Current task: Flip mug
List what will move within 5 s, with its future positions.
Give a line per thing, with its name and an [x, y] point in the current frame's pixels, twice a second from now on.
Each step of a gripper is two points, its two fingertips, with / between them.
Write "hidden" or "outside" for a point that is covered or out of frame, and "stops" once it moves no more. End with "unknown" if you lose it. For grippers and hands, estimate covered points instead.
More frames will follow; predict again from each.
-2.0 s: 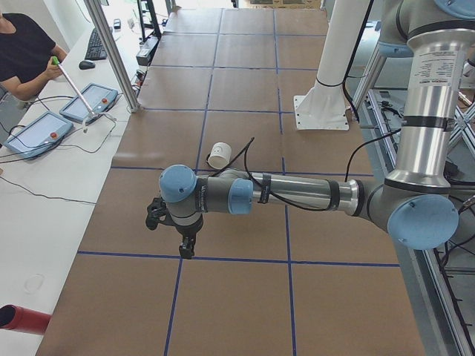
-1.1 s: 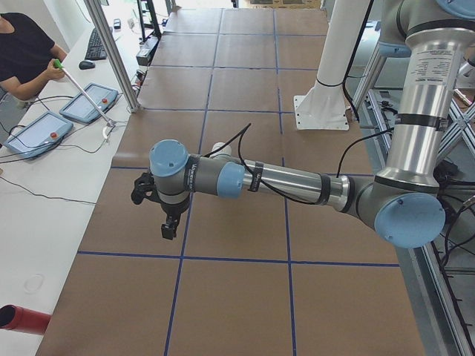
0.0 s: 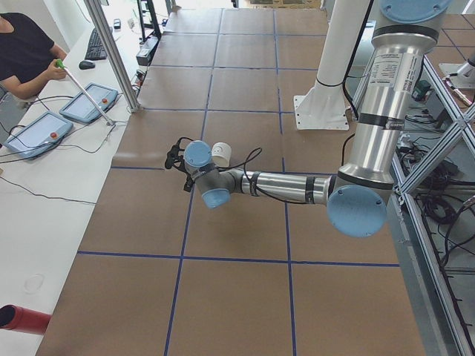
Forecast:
robot's left gripper: [190, 185]/[198, 166] [204, 176]/[206, 155] [212, 170]/[211, 150] [215, 163]/[214, 143] [216, 160]/[215, 141] [217, 158]/[216, 142] [217, 150]/[217, 143] [220, 133]/[220, 132] [224, 118]/[223, 116] [223, 109]/[223, 107] [222, 92]/[222, 91]

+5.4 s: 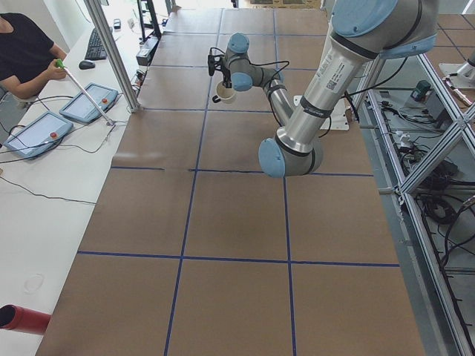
white mug with black handle: [225, 92] [231, 94] [232, 97] [233, 100] [234, 103] stops
robot's left gripper: [224, 85]/[224, 84] [231, 89]/[232, 88] [231, 92]/[231, 91] [234, 97]/[234, 96] [234, 97]/[234, 96] [234, 100]/[235, 94] [234, 93]/[237, 83] [224, 85]/[230, 75] [199, 94]/[210, 84] [177, 131]/[193, 121] [171, 187]/[186, 171]

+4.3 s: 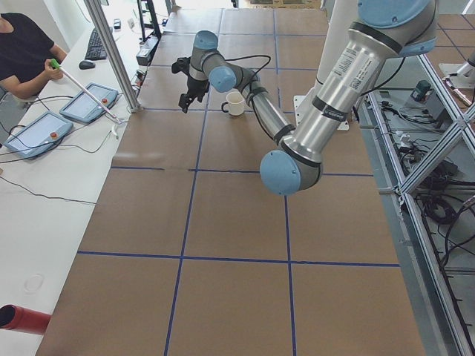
robot's left gripper: [185, 111]/[199, 102] [169, 161]/[185, 148] [173, 225]/[184, 204] [183, 264]/[189, 238] [198, 255]/[203, 228] [203, 254]/[206, 227] [203, 255]/[207, 228] [206, 261]/[208, 233] [206, 262]/[208, 234] [204, 260]/[207, 232] [202, 259]/[206, 231]

